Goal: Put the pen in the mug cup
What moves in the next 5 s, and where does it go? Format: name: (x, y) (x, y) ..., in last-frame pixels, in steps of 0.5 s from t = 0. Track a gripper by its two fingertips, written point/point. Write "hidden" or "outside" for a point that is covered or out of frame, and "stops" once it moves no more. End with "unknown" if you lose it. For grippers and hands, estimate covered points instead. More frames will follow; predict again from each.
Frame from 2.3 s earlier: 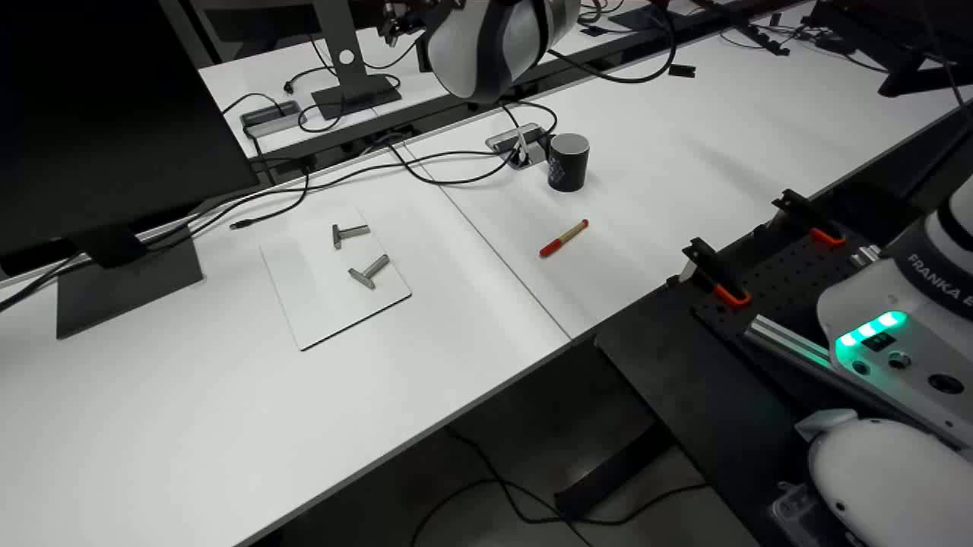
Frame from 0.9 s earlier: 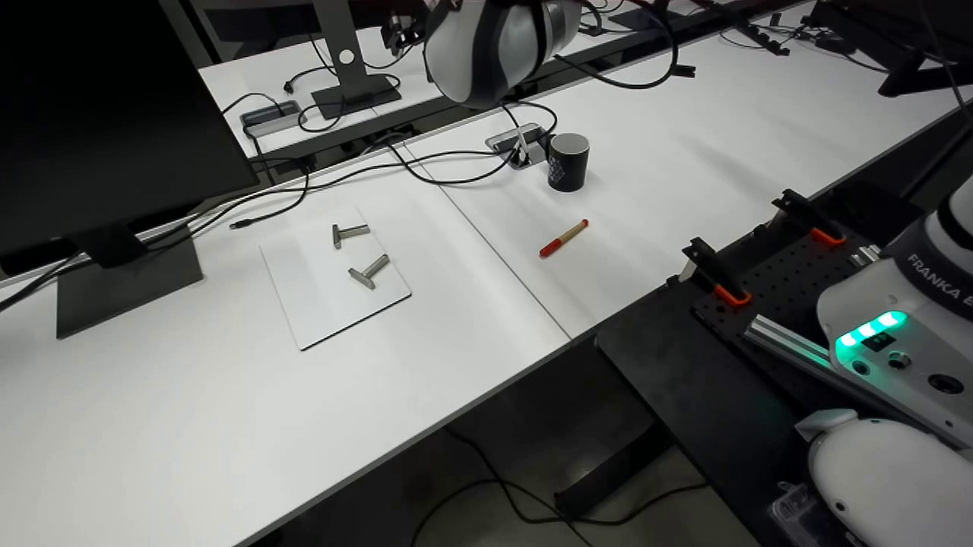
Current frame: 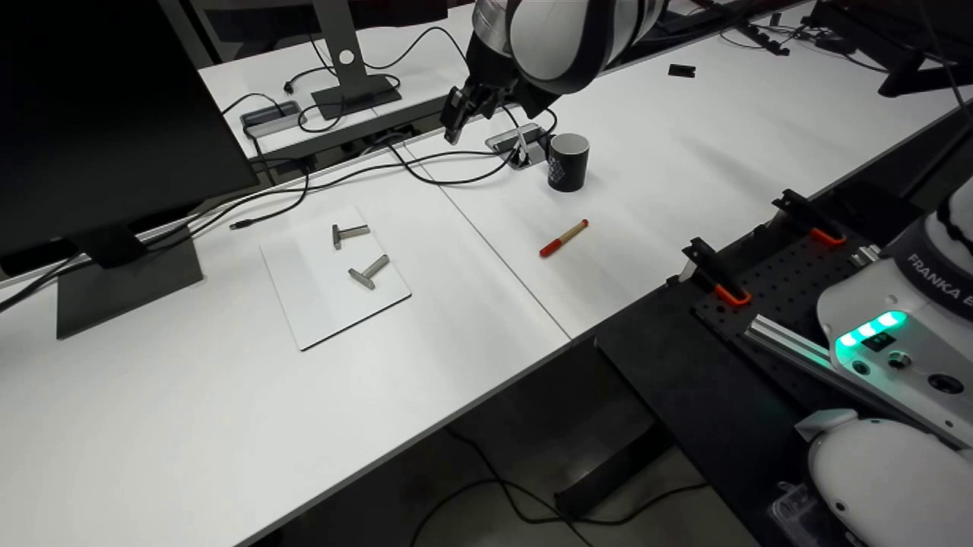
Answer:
gripper: (482, 116)/(450, 141) (538, 159)/(511, 183) (557, 164)/(532, 187) (554, 192)/(547, 218) (589, 221)/(601, 242) (586, 219)/(599, 240) (566, 218)/(578, 244) (557, 229)/(572, 255) (563, 239)/(590, 260) (563, 237)/(590, 258) (565, 230)/(593, 250)

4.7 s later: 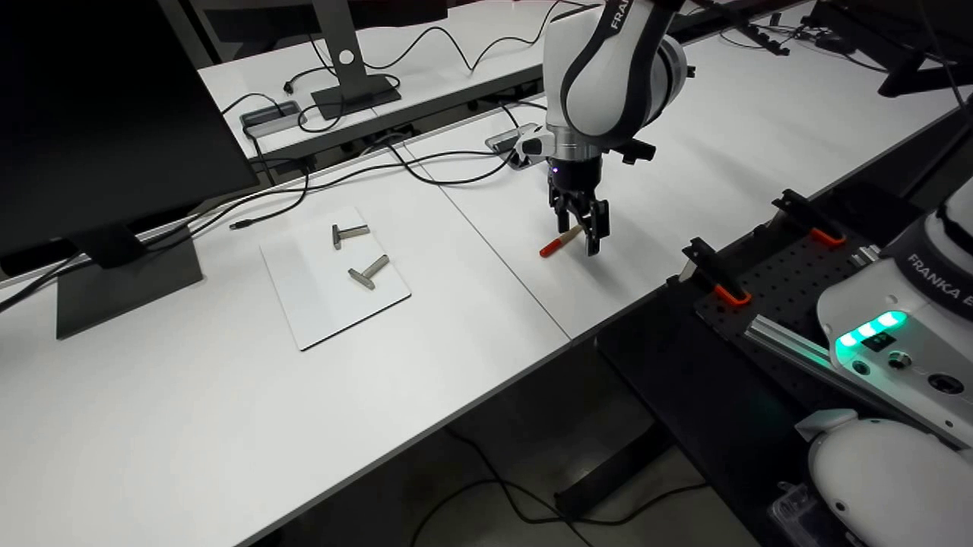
tan marker pen with red cap: (564, 239) (564, 239) (564, 239) (564, 239) (567, 242) (569, 242) (578, 240) (587, 224) (597, 208) (608, 194) (621, 184)
gripper: (564, 231)/(591, 253) (560, 231)/(590, 250) (547, 231)/(578, 250) (546, 238)/(576, 256) (550, 246)/(565, 255) (552, 247)/(562, 253) (560, 245)/(570, 252) (570, 226)/(578, 235) (577, 207)/(579, 217) (589, 188)/(585, 197) (614, 178)/(606, 187)

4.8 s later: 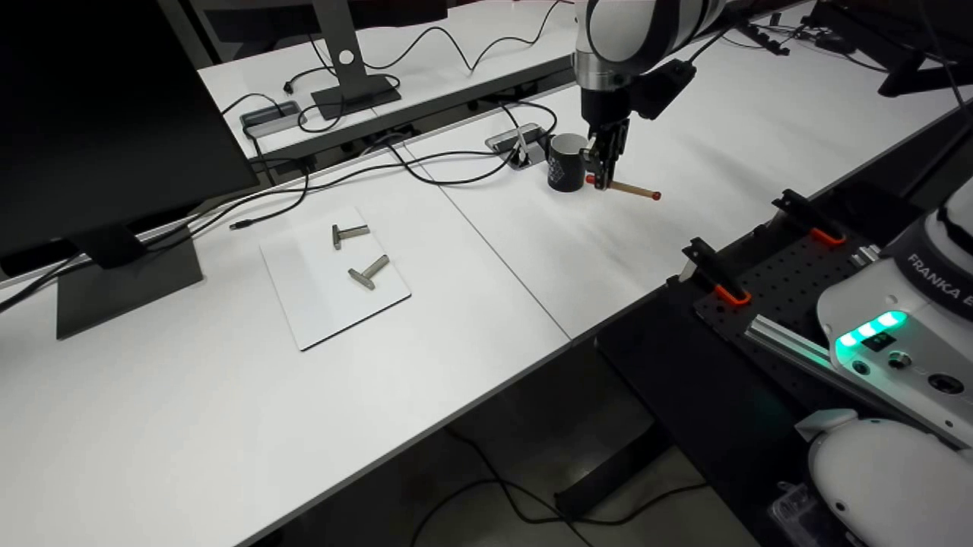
tan marker pen with red cap: (623, 187) (618, 181) (602, 151) (581, 106) (541, 77) hidden hidden hidden hidden hidden hidden
gripper: (608, 180)/(600, 189) (615, 179)/(606, 187) (584, 139)/(573, 147) (574, 82)/(561, 88) (532, 41)/(517, 45) (525, 58)/(511, 64) (557, 70)/(543, 75) (575, 81)/(560, 86) (547, 82)/(532, 84) (548, 81)/(533, 82) (570, 78)/(555, 80)

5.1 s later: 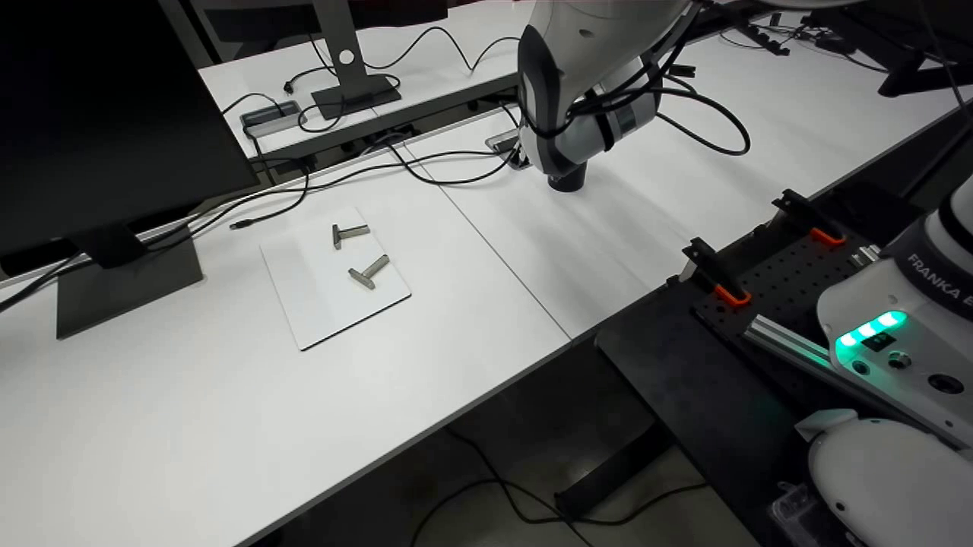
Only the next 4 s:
gripper: (571, 79)/(556, 80) (578, 79)/(550, 81) (584, 78)/(539, 81) (539, 74)/(495, 88) (483, 54)/(440, 75) (459, 31)/(417, 50) (497, 92)/(463, 112) (512, 102)/(481, 122) unknown

